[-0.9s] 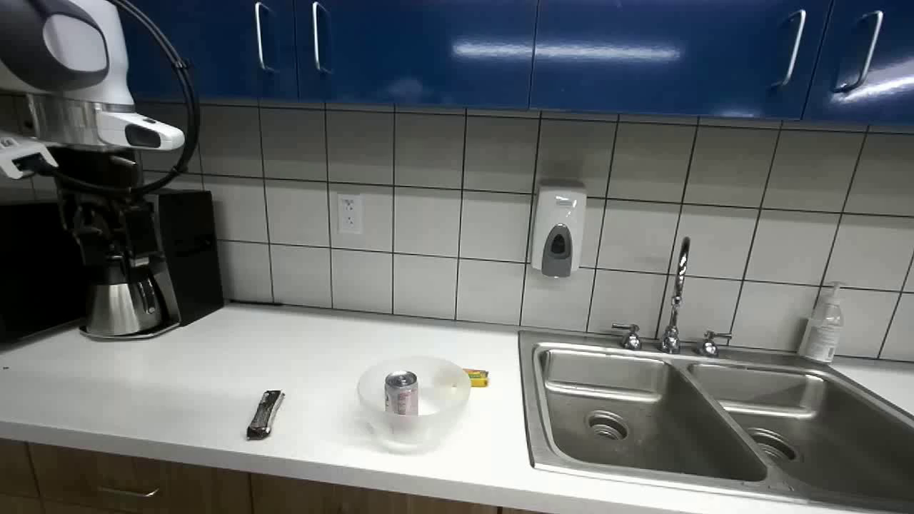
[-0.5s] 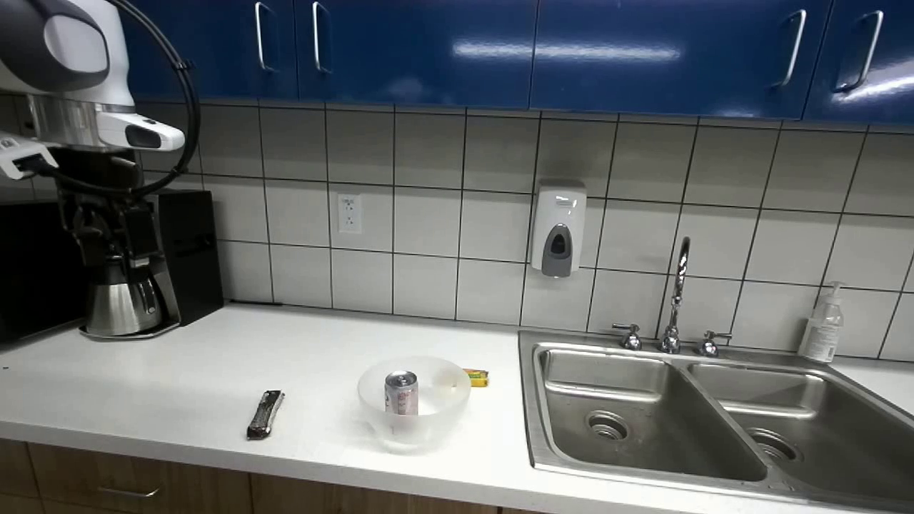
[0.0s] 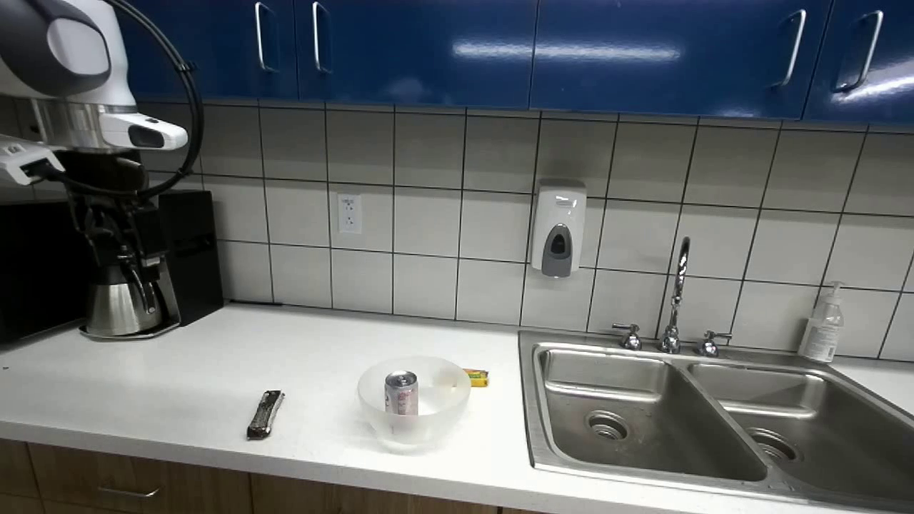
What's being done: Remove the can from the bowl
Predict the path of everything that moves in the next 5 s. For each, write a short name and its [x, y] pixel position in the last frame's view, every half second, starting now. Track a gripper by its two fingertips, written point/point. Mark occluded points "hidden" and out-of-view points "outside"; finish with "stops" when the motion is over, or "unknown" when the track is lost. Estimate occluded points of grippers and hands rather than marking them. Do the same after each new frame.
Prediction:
gripper: [153, 278]/[110, 264] [216, 292]/[179, 278] [280, 307]/[245, 293] [336, 327]/[303, 311] [389, 353]/[356, 335] [417, 368]/[383, 351] [416, 386]/[383, 370] [414, 401]/[382, 385] [415, 402]/[384, 387] [414, 404]/[393, 393] [410, 396]/[389, 386]

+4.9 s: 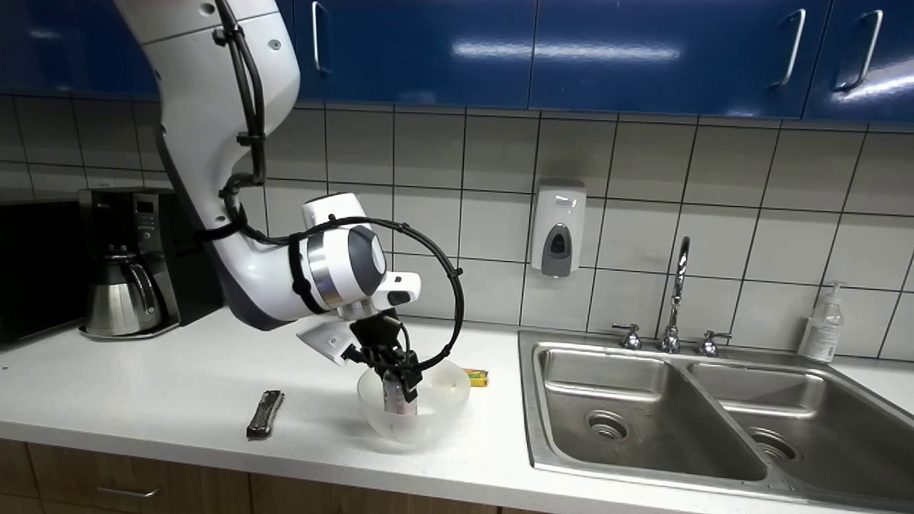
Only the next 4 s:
silver soda can: [400, 394] [387, 355] [368, 322] [339, 320] [331, 348] [336, 361] stops
gripper: [412, 399]/[390, 389] [398, 357]/[377, 349] [383, 314]/[361, 306] [348, 314]/[329, 305] [340, 345]/[322, 336] [344, 363]/[327, 353] [352, 355]/[329, 340] [352, 338]/[328, 325] [337, 308]/[311, 296]

